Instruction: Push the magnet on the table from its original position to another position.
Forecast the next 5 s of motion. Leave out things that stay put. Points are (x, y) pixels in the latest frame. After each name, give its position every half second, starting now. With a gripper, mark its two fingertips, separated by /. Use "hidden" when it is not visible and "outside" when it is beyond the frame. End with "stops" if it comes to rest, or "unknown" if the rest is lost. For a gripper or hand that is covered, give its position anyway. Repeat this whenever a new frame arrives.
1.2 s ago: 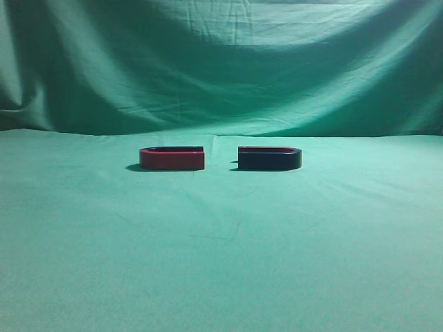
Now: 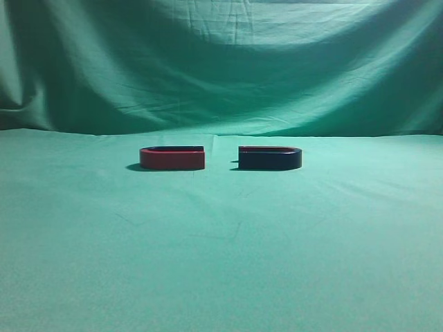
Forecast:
black and red horseshoe magnet: (270, 158) (270, 158) (270, 158) (270, 158) (270, 158) (270, 158) (254, 158) (234, 158) stops
robot's right gripper: outside outside outside (383, 55)/(383, 55) (321, 123)/(321, 123) (318, 157)/(318, 157) (278, 156)/(278, 156) (278, 121)/(278, 121) outside outside outside

